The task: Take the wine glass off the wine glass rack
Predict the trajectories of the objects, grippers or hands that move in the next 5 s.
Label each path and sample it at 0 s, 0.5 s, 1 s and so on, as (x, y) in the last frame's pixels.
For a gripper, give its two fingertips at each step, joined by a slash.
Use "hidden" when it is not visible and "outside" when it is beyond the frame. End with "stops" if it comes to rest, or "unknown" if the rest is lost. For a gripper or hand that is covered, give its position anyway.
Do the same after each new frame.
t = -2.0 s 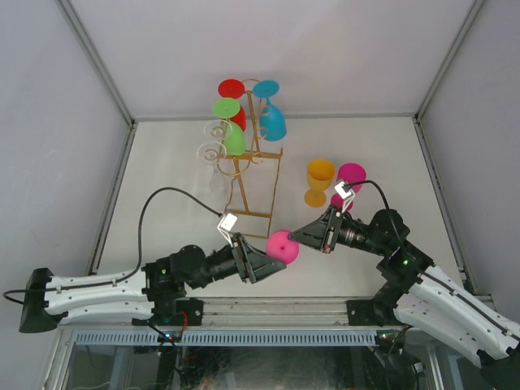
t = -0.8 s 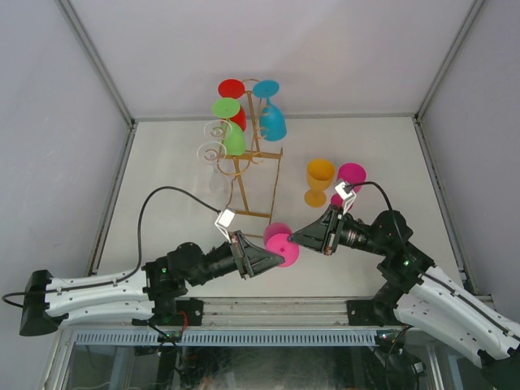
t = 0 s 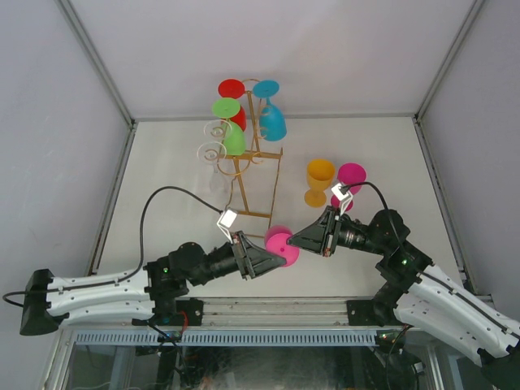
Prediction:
pink wine glass: (282, 246) (277, 244) (272, 242) (269, 244) (279, 264) (286, 280) (283, 276) stops
robot's left gripper: (284, 258)/(285, 259) (285, 260)/(286, 260) (285, 259)/(285, 259) (272, 274)/(272, 274) (266, 311)/(266, 311) (265, 317)/(265, 317) (262, 313)/(262, 313) (259, 311)/(259, 311) (258, 310)/(258, 310) stops
robot's right gripper: (287, 240)/(287, 240) (287, 245)/(287, 244) (287, 246)/(288, 243) (315, 210)/(330, 206) (315, 217)/(329, 219) (299, 237)/(308, 239) (291, 253)/(294, 253) (289, 256)/(290, 256) (287, 255)/(287, 255) (285, 258)/(285, 258) (285, 263)/(285, 262)

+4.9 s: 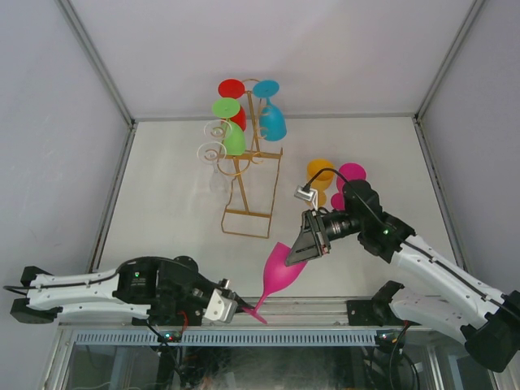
pink wine glass: (279, 275) (279, 274) (280, 273) (287, 254) (319, 224) (319, 219) (317, 215) (317, 211) (317, 207) stops
robot's left gripper: (255, 310)/(255, 310) (254, 305)/(254, 305) (254, 301)/(253, 304) (255, 273)/(254, 310) (246, 256)/(258, 287) (236, 247)/(256, 265) stops
robot's right gripper: (285, 264)/(285, 262) (282, 261)/(283, 261) (282, 259)/(282, 259) (289, 247)/(289, 246) (321, 219)/(321, 219) (315, 217)/(315, 217) (309, 210)/(310, 210) (304, 204)/(304, 203) (307, 200)/(307, 200) stops

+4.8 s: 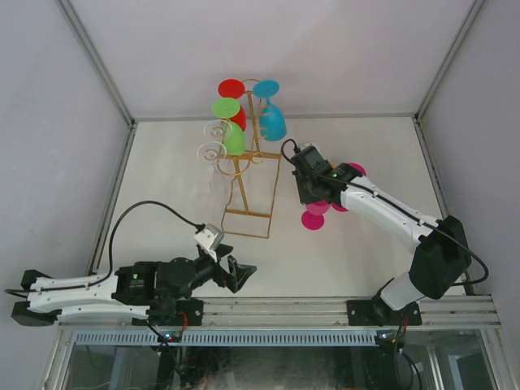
robot's left gripper: (234, 248)/(255, 266) (232, 249)/(254, 266) (230, 248)/(252, 266) (216, 240)/(240, 249) (186, 232)/(208, 222) (173, 229)/(196, 218) (163, 229)/(187, 220) (167, 226)/(191, 223) (171, 226)/(195, 224) stops
robot's right gripper: (305, 197)/(307, 196) (305, 199)/(306, 198) (302, 198)/(304, 197) (303, 191)/(308, 190) (309, 169)/(324, 168) (307, 124)/(323, 130) (296, 97)/(306, 108) (286, 80)/(294, 91) (280, 78)/(288, 89) (279, 80)/(285, 89) (279, 83)/(283, 89)

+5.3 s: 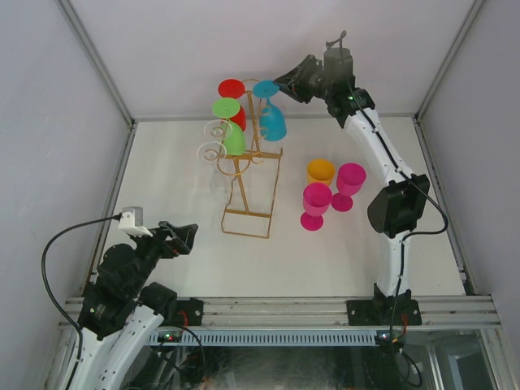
blue wine glass: (271, 112) (271, 112) (270, 112) (270, 113) (272, 112) (274, 110) (275, 109) (277, 107) (279, 106) (283, 104) (298, 114)
robot's right gripper: (277, 82)/(281, 86) (277, 83)/(280, 86) (278, 83)/(280, 85) (275, 85)/(277, 87) (277, 85)/(277, 85) (277, 84)/(277, 85) (277, 83)/(278, 84) (278, 82)/(279, 82) (280, 80)/(280, 80) (283, 76)/(284, 77) (297, 82)/(297, 82)

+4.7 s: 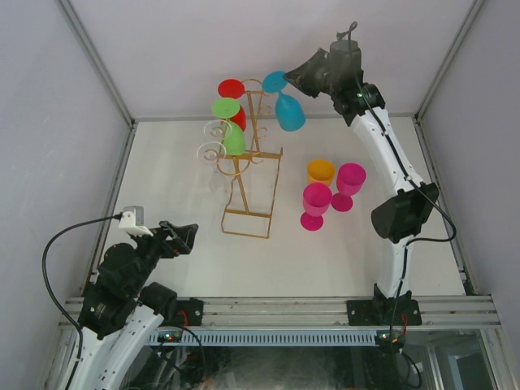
blue wine glass: (285, 102) (310, 124) (306, 175) (301, 212) (289, 235) (280, 243) (277, 242) (275, 240) stops
robot's left gripper: (171, 226)/(195, 224) (172, 226)/(197, 224) (172, 225)/(196, 223) (176, 225)/(196, 221) (187, 226)/(201, 225) (219, 231)/(225, 236) (258, 243)/(263, 247) (268, 243)/(270, 246) (274, 249)/(275, 251) stops
robot's right gripper: (286, 76)/(287, 77) (310, 101)/(310, 101) (318, 163)/(318, 163) (309, 204)/(309, 203) (296, 226)/(296, 226) (285, 232)/(286, 232) (280, 228)/(281, 227) stops

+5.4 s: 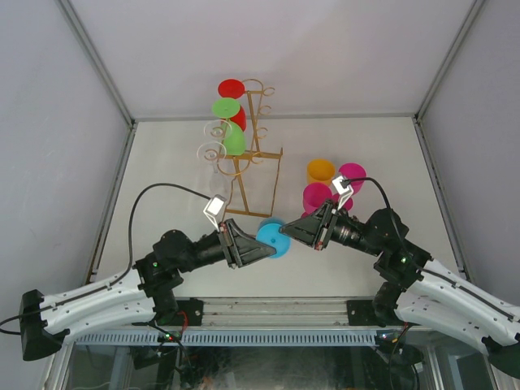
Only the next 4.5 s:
blue wine glass: (273, 238) (273, 238) (263, 236) (255, 236) (272, 262) (278, 269) stops
robot's left gripper: (274, 248)/(275, 249) (275, 248)/(275, 248) (265, 251)/(265, 251) (257, 266)/(257, 266) (261, 304)/(261, 304) (259, 309)/(259, 309) stops
robot's right gripper: (280, 229)/(280, 229) (280, 230)/(280, 230) (288, 229)/(293, 223) (320, 199)/(331, 197) (307, 212)/(317, 213) (296, 221)/(304, 225) (282, 240)/(288, 242) (285, 247)/(286, 247) (285, 250)/(286, 250) (283, 250)/(284, 251)

